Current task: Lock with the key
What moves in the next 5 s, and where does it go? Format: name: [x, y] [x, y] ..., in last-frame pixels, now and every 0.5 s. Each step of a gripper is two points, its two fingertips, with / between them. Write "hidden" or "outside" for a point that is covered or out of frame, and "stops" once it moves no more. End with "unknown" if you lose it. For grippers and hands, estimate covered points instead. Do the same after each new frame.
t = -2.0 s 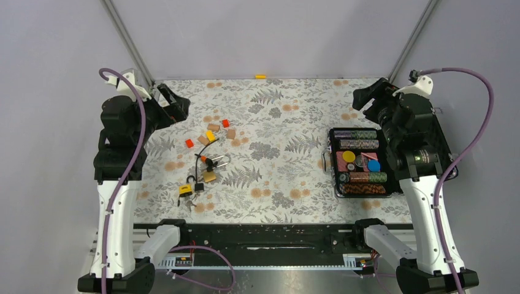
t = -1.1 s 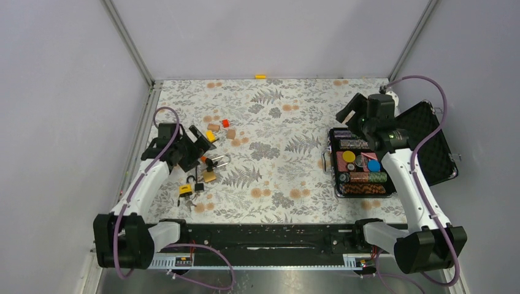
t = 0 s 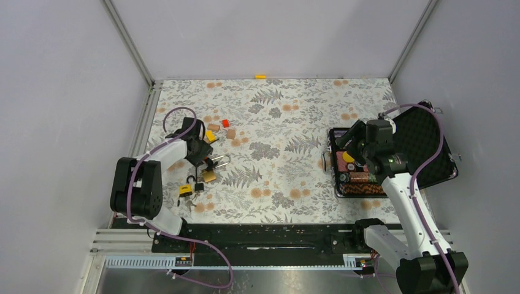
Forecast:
orange padlock: [204, 159] hidden [245, 141] [264, 156] [266, 157] [266, 158] [267, 155] [270, 141] [267, 128] [267, 124] [272, 128]
black-headed keys: [210, 165] [210, 154] [240, 161] [252, 171] [249, 170] [247, 171] [250, 165] [252, 148] [247, 133] [245, 137] [246, 143]
robot's left gripper: [203, 162]/[209, 154] [204, 149]/[208, 147] [244, 138]/[247, 139] [265, 154]/[266, 157] [266, 157]/[266, 161] [265, 159]/[265, 163] [266, 155]/[266, 169] [268, 140]/[269, 162] [262, 119]/[266, 140] [266, 119]/[267, 125] [269, 126]/[271, 130]
robot's right gripper: [338, 140]/[350, 150] [330, 141]/[345, 153] [289, 133]/[299, 133] [273, 146]/[276, 138] [274, 156]/[276, 146] [272, 158]/[272, 146] [268, 152]/[268, 152] [280, 135]/[280, 135] [278, 122]/[278, 122] [277, 118]/[277, 118] [286, 130]/[293, 119]

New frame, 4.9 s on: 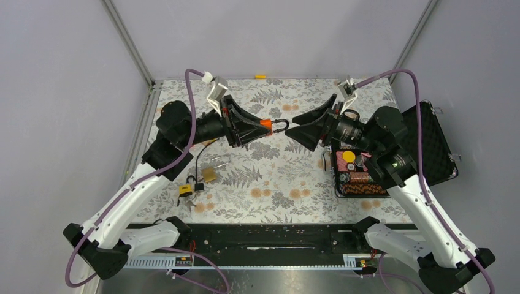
orange padlock: [272, 127] [271, 140] [271, 143] [271, 145] [270, 145] [267, 144] [263, 155] [270, 168] [266, 170] [264, 164] [267, 137]
black-headed keys: [246, 142] [245, 153] [245, 156] [245, 157] [244, 157] [242, 158] [249, 168] [257, 183] [254, 182] [256, 177] [265, 162]
robot's left gripper: [269, 124]/[271, 128] [268, 138]/[269, 142] [268, 141]/[268, 145] [268, 142]/[269, 146] [269, 144]/[269, 148] [269, 143]/[270, 147] [264, 142]/[269, 154] [262, 151]/[264, 172] [272, 161]/[272, 171] [272, 166]/[272, 169] [275, 135]/[277, 137]
robot's right gripper: [286, 130]/[293, 119] [286, 139]/[288, 133] [280, 145]/[281, 136] [283, 146]/[283, 141] [279, 145]/[279, 144] [271, 141]/[271, 140] [270, 142]/[270, 142] [273, 160]/[273, 159] [267, 159]/[267, 158] [264, 157]/[265, 152] [271, 148]/[278, 135]

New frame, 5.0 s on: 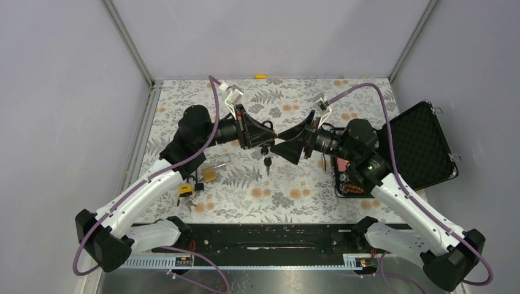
orange padlock: [268, 133] [275, 117] [273, 113] [274, 118] [259, 104] [264, 107] [288, 130] [296, 133] [290, 133] hidden [289, 133]
black-headed keys: [266, 160] [273, 141] [274, 139] [276, 145] [274, 156] [284, 136] [304, 133] [309, 136] [309, 137] hidden [309, 137]
robot's left gripper: [275, 132]/[277, 135] [284, 115]/[286, 117] [282, 109]/[283, 112] [281, 112]/[283, 115] [261, 92]/[262, 94] [265, 105]/[268, 104] [293, 129]/[296, 127] [298, 132]/[306, 128] [281, 131]/[295, 126] [238, 132]/[259, 126] [197, 166]/[216, 157]
robot's right gripper: [270, 147]/[278, 135] [267, 135]/[269, 128] [268, 134]/[269, 130] [269, 137]/[269, 137] [268, 157]/[268, 157] [281, 128]/[282, 128] [302, 129]/[303, 129] [310, 132]/[312, 133] [306, 128]/[319, 134] [273, 141]/[288, 143] [234, 161]/[246, 163]

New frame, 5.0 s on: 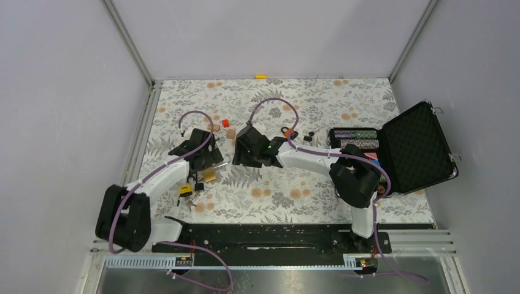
brass long-shackle padlock: [214, 169] [217, 171] [235, 176] [238, 179] [241, 185] [244, 189] hidden hidden [247, 174] [240, 171] [238, 170]
small silver keys: hidden hidden [216, 185] [220, 188] [228, 194] [235, 199] [239, 200] [240, 195] [244, 185] [233, 183] [232, 183]
robot's left gripper: [198, 168]/[218, 159] [206, 167]/[224, 160] [222, 177]/[237, 169] [223, 175]/[243, 172] [231, 178]/[250, 179] [231, 190]/[252, 194] [236, 189]/[249, 192] [239, 182]/[251, 186] [255, 169]/[256, 169] [235, 165]/[245, 165] [204, 170]/[217, 165]
robot's right gripper: [234, 161]/[247, 163] [245, 164]/[258, 165] [253, 165]/[266, 167] [260, 167]/[272, 169] [273, 169]/[285, 172] [272, 170]/[285, 173] [275, 169]/[288, 172] [274, 165]/[288, 169] [266, 155]/[277, 162] [263, 158]/[275, 162] [242, 157]/[253, 158]

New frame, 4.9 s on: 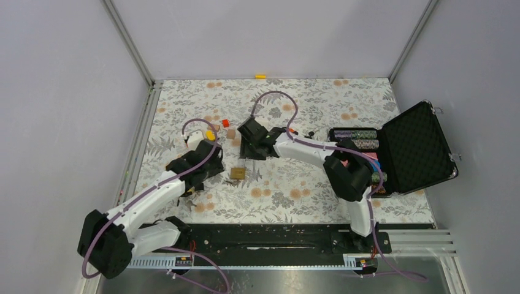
brass long-shackle padlock: [238, 170] [238, 170] [246, 165] [255, 158] [259, 154] [259, 153] [260, 154] [267, 162] [272, 167] [274, 169] [274, 173]
small silver keys: [232, 183] [232, 183] [242, 176] [250, 167] [252, 163] [252, 162] [254, 163] [263, 174] [270, 181] [270, 183] [269, 186]
robot's left gripper: [206, 171]/[218, 166] [200, 171]/[214, 164] [203, 175]/[223, 166] [223, 170]/[243, 166] [226, 162]/[248, 160] [218, 164]/[240, 159] [211, 162]/[233, 155] [212, 162]/[234, 156] [218, 167]/[239, 162] [235, 171]/[254, 169] [249, 175]/[267, 174]
robot's right gripper: [243, 156]/[254, 157] [243, 164]/[250, 163] [253, 161]/[253, 161] [258, 148]/[258, 148] [260, 144]/[261, 144] [253, 152]/[270, 154] [256, 147]/[263, 148] [265, 158]/[267, 158] [269, 163]/[270, 162] [270, 167]/[270, 167] [271, 166]/[271, 166]

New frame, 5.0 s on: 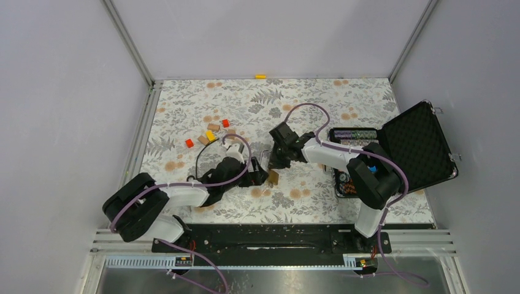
brass long-shackle padlock: [274, 173] [270, 173] [270, 173] [267, 170] [268, 169] [267, 174] [268, 175] [269, 164] [269, 150] stops
robot's left gripper: [251, 176]/[268, 175] [262, 173]/[272, 174] [268, 174]/[270, 174] [264, 173]/[267, 174] [271, 163]/[273, 166] [261, 177]/[262, 181] [262, 177]/[263, 182] [265, 149]/[272, 173] [266, 142]/[268, 152] [267, 150]/[267, 154] [267, 152]/[267, 156]
robot's right gripper: [270, 166]/[270, 166] [269, 166]/[269, 166] [268, 166]/[268, 166] [275, 143]/[286, 148] [279, 151]/[290, 137] [281, 175]/[283, 156] [282, 172]/[282, 172] [285, 158]/[285, 158] [287, 146]/[287, 146] [284, 147]/[284, 147] [284, 151]/[284, 140]

